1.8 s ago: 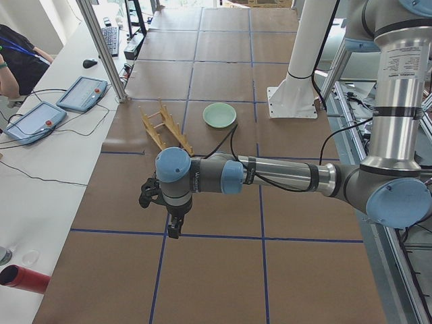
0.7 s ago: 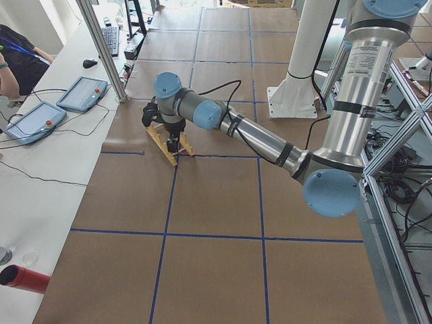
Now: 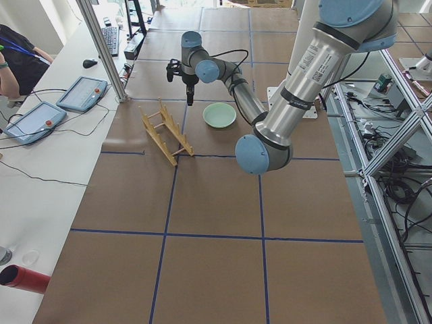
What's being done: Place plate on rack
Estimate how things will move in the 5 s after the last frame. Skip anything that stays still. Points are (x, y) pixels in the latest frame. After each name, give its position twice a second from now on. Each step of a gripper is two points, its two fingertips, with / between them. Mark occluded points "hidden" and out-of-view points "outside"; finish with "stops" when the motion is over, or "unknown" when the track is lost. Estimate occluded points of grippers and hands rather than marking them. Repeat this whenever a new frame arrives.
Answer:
light green plate: (219, 115) (219, 115) (219, 115) (219, 116) (218, 116) (219, 108) (210, 74) (188, 63) (167, 72) (147, 81) (143, 87)
robot gripper: (190, 106)/(190, 103) (198, 100)/(199, 98) (208, 106)/(209, 103) (213, 108)/(213, 105) (215, 107)/(215, 104) (216, 98)/(216, 96) (207, 60)/(208, 58) (185, 50)/(185, 48) (164, 62)/(164, 60) (143, 74)/(142, 72) (139, 79)/(138, 77)

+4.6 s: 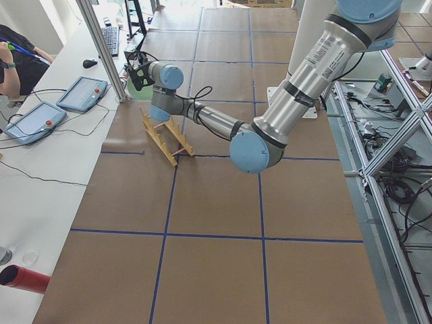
light green plate: (144, 83) (143, 88) (145, 93) (150, 100) (152, 104) stops
robot gripper: (140, 76)/(138, 74) (139, 80)/(138, 78) (141, 86)/(139, 84) (144, 93)/(143, 91) (147, 101)/(146, 99) (148, 108)/(147, 105) (149, 116)/(148, 112) (150, 140)/(150, 136) (150, 172)/(153, 169) (147, 215)/(153, 214) (161, 236)/(166, 234)

